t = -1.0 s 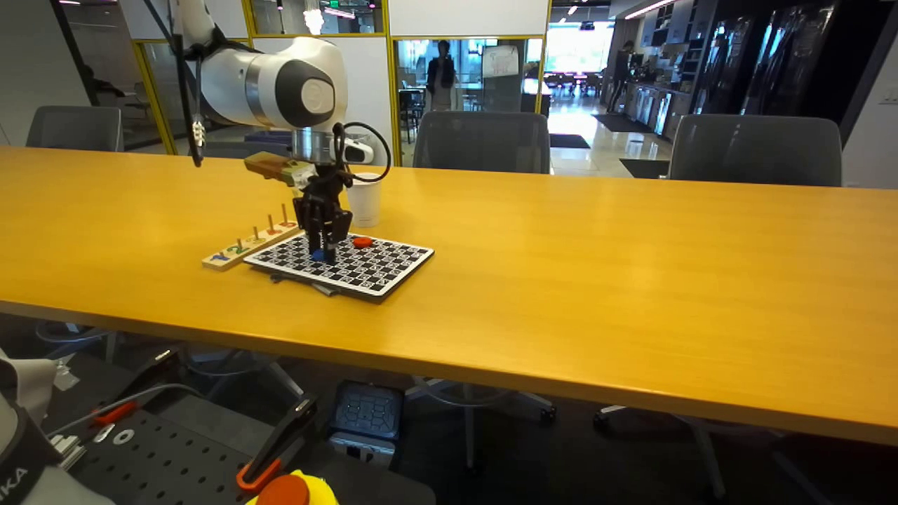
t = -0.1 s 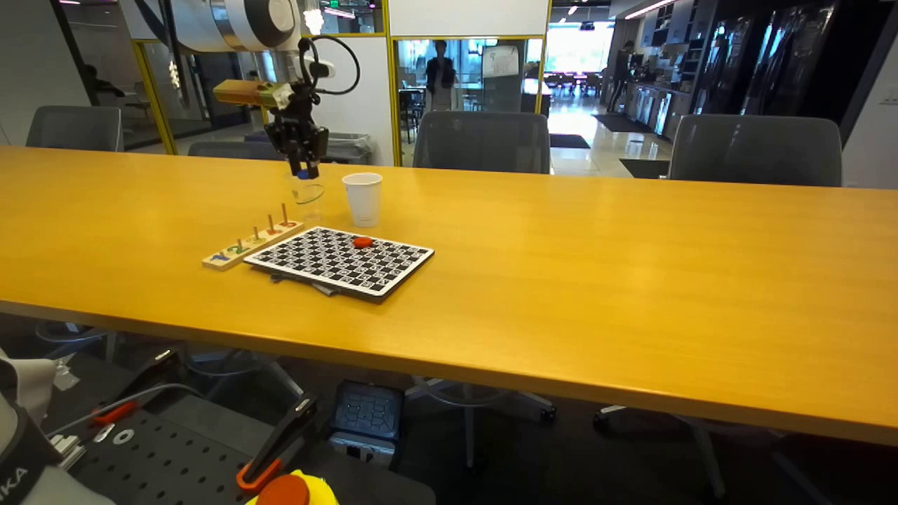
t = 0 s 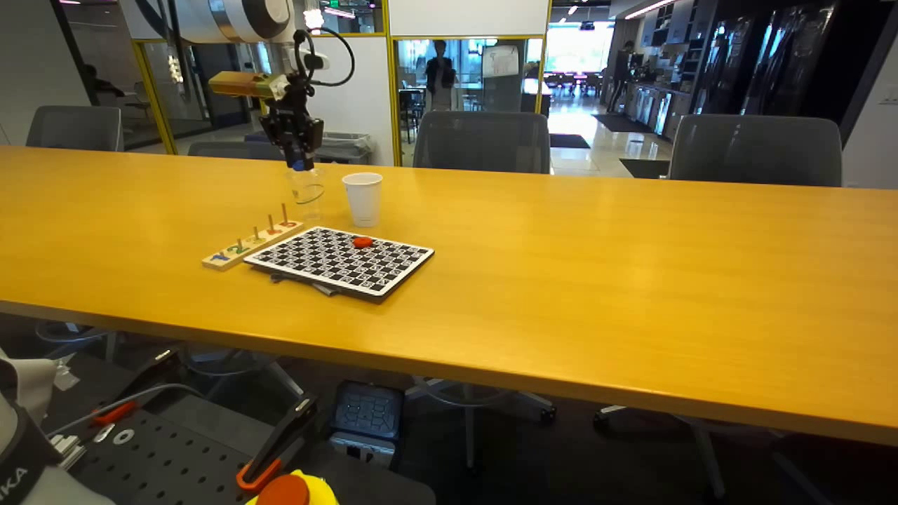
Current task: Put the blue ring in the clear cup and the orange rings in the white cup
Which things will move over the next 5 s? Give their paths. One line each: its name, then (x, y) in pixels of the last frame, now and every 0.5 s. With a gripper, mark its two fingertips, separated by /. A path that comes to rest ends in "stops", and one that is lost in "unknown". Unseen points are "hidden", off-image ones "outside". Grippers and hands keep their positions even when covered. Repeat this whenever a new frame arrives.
blue ring: (299, 166) (297, 163) (305, 170) (309, 186) (313, 202) (316, 215) stops
gripper: (309, 169)/(294, 167) (307, 167)/(292, 165) (315, 172)/(300, 170) (322, 171)/(300, 168) (337, 159)/(306, 157) (363, 161)/(332, 158) (381, 191)/(350, 187) (388, 215)/(357, 210) (385, 231)/(354, 223) (381, 238)/(351, 229) (379, 245)/(349, 235)

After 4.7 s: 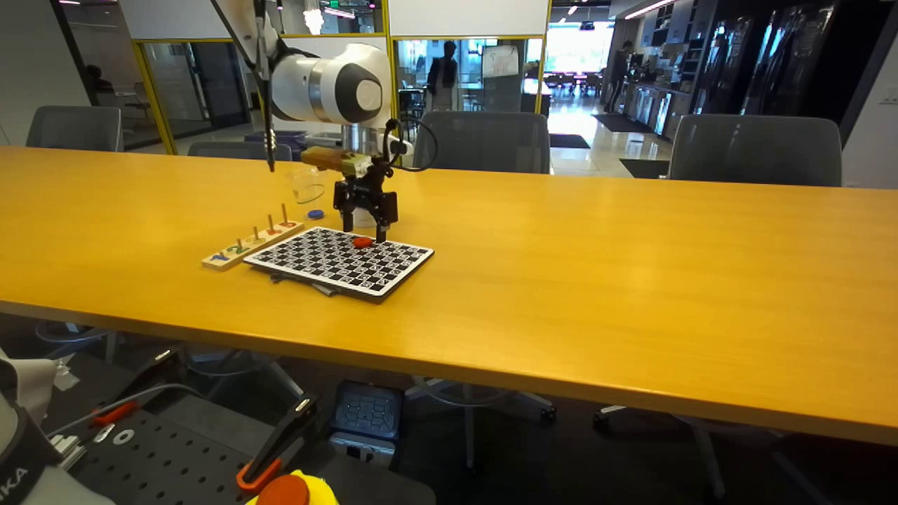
orange ring: (362, 243) (362, 243) (362, 243) (362, 242) (363, 240) (364, 189) (352, 166) (349, 168) hidden hidden hidden
gripper: (380, 242)/(350, 232) (380, 247)/(350, 236) (381, 244)/(351, 233) (374, 248)/(355, 241) (372, 243)/(358, 238) (372, 191)/(358, 188) (359, 167)/(345, 165) (358, 172)/(343, 170) (368, 173)/(343, 170) (378, 163)/(344, 161) (368, 142)/(325, 144)

